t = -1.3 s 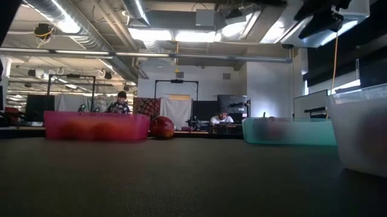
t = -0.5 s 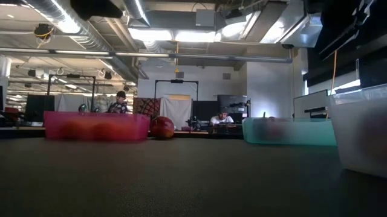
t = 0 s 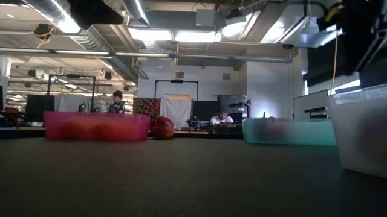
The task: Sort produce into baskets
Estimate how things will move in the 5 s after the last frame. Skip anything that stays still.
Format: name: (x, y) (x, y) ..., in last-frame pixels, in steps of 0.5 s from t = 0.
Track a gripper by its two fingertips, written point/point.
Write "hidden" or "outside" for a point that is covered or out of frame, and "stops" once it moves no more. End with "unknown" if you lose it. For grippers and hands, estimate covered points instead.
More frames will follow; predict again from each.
red bell pepper: hidden hidden hidden hidden hidden (331, 82) (313, 95) (299, 113) (297, 123) stops
left gripper: (120, 24)/(124, 20) (121, 21)/(125, 18) (122, 19)/(126, 16) (123, 17)/(127, 14) (123, 17)/(127, 14) (124, 17)/(127, 14) (124, 17)/(128, 14) (124, 17)/(128, 14) (124, 17)/(128, 14) (137, 36)/(141, 21) (149, 61)/(158, 50)
right gripper: outside outside outside (370, 130)/(385, 125) (367, 125)/(378, 121) (343, 101)/(351, 95) (309, 101)/(317, 95) (293, 117)/(302, 112) (293, 124)/(302, 120) (287, 102)/(298, 98) (265, 63)/(278, 64)

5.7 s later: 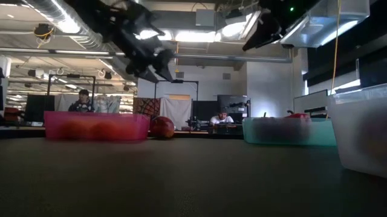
red-yellow apple: (162, 128) (162, 128) (162, 128) (163, 127) (167, 120) (182, 110) (201, 100) (226, 64) (251, 23) (249, 22) (264, 13)
left gripper: (158, 83)/(173, 82) (163, 108)/(177, 109) (156, 120)/(175, 122) (156, 123)/(175, 125) (162, 116)/(180, 117) (174, 104)/(195, 105) (190, 92)/(216, 92) (204, 55)/(239, 49) (224, 24)/(266, 9) (223, 23)/(266, 7) outside
right gripper: (242, 49)/(254, 48) (246, 75)/(255, 73) (245, 76)/(257, 74) (244, 76)/(258, 74) (244, 75)/(258, 74) (248, 71)/(257, 77) (256, 64)/(256, 81) (265, 46)/(260, 78) (242, 13)/(236, 52) (241, 11)/(236, 48) (251, 0)/(247, 40)

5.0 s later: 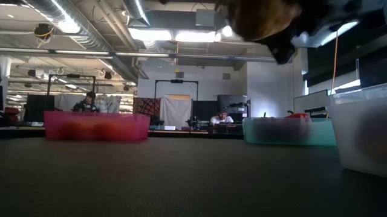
red-yellow apple: (264, 13) (336, 1) hidden hidden hidden hidden hidden hidden hidden hidden hidden
right gripper: (251, 0)/(247, 40) (320, 0)/(317, 18) outside outside outside outside outside outside outside outside outside

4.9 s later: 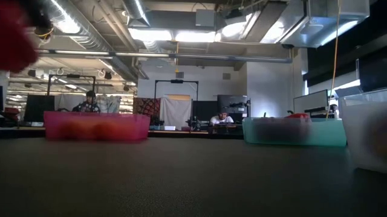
red bell pepper: (10, 40) hidden hidden hidden hidden hidden (293, 2) (300, 21) (306, 55) (307, 82) (307, 104)
left gripper: outside outside outside outside outside outside (116, 28)/(138, 30) (126, 47)/(134, 48) (128, 52)/(134, 52) stops
right gripper: outside outside outside outside outside outside (270, 2)/(296, 0) (278, 22)/(301, 20) (283, 60)/(304, 57) (282, 81)/(304, 78) (279, 89)/(302, 85)

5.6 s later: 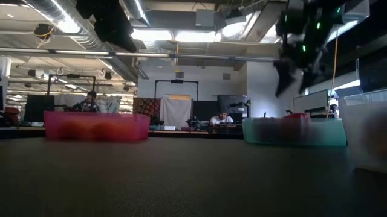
right gripper: (276, 97)/(299, 93) (254, 61)/(271, 74) (242, 37)/(252, 64) (232, 20)/(239, 55) (227, 16)/(237, 52) (227, 16)/(236, 52) (227, 16)/(236, 52) (227, 16)/(236, 52) (227, 16)/(236, 52) (227, 23)/(235, 57) (227, 24)/(235, 58)

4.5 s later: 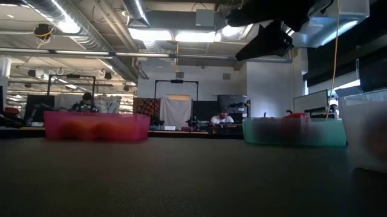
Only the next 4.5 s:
yellow lemon: hidden hidden hidden hidden hidden hidden (81, 73) (87, 94) (93, 115) (97, 128)
left gripper: outside outside outside outside outside outside (70, 80)/(80, 71) (80, 93)/(88, 87) (90, 106)/(95, 103) (97, 104)/(101, 102)
right gripper: (227, 24)/(235, 58) (227, 24)/(235, 58) (228, 25)/(235, 58) (228, 25)/(236, 58) (226, 23)/(235, 57) (221, 18)/(233, 55) (217, 15)/(231, 53) stops

